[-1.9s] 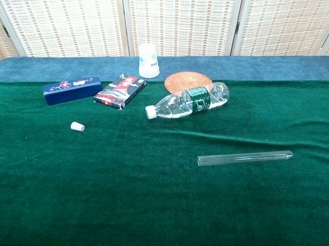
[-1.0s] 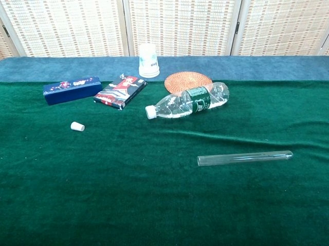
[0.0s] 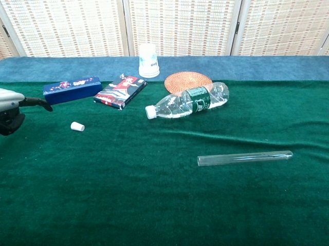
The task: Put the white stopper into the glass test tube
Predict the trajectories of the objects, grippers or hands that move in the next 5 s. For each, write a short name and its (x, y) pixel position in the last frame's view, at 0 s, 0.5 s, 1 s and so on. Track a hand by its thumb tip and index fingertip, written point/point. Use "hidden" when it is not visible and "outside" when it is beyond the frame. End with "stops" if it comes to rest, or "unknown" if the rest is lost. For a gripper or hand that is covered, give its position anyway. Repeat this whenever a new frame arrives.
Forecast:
white stopper: (78, 127) (78, 127) (78, 127) (83, 127) (85, 129) stops
left robot hand: (23, 114)/(51, 111) (40, 124)/(65, 122) (47, 127)/(72, 126) (53, 126)/(80, 124) (55, 129)/(81, 126) (56, 128)/(83, 126) (58, 125)/(84, 122) (58, 121)/(83, 114) (68, 129)/(84, 114) (77, 130)/(88, 118) (83, 129)/(90, 121)

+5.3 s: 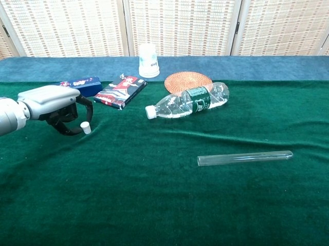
white stopper: (86, 128) (86, 128) (83, 117) (71, 116) (66, 120) (67, 123) (66, 125) (66, 126) (63, 115) (58, 76) (61, 34)
glass test tube: (245, 158) (245, 158) (245, 158) (245, 158) (245, 158) (245, 158) (245, 158) (244, 158) (238, 150) (211, 122) (165, 94)
left robot hand: (83, 129)/(89, 121) (84, 128)/(89, 121) (80, 118)/(85, 111) (68, 117)/(72, 110) (63, 121)/(68, 114) (63, 124)/(68, 117) (63, 126)/(68, 119) (62, 127)/(67, 120) (60, 117)/(64, 109) (54, 77)/(58, 69) (55, 36)/(60, 26)
right robot hand: outside outside outside (295, 146)/(277, 124) (277, 156)/(262, 135) (258, 166)/(246, 147) (250, 166)/(241, 152) (247, 163)/(241, 153) (241, 155)/(236, 145) (215, 129)/(212, 118) (171, 103)/(170, 93)

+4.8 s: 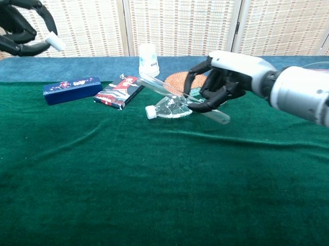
white stopper: (56, 42) (72, 33) (86, 38) (86, 38) (91, 37) (91, 38) (92, 52) (127, 106) (148, 135) (152, 146) (152, 145)
glass test tube: (182, 98) (149, 91) (137, 87) (135, 82) (131, 78) (128, 79) (135, 85) (176, 109) (191, 132) (193, 140) (193, 139)
left robot hand: (50, 44)/(54, 34) (66, 35)/(72, 25) (80, 40)/(86, 30) (80, 40)/(86, 29) (85, 40)/(90, 29) (86, 42)/(93, 32) (82, 55)/(100, 1) (63, 78)/(81, 20) (57, 81)/(74, 23) (48, 81)/(64, 26) (35, 77)/(49, 24)
right robot hand: (188, 106)/(186, 96) (155, 100)/(155, 91) (142, 96)/(142, 87) (140, 92)/(141, 82) (136, 89)/(137, 79) (132, 89)/(133, 81) (138, 93)/(139, 85) (177, 114)/(176, 105) (193, 137)/(190, 127) (203, 131)/(196, 118) (214, 109)/(202, 95)

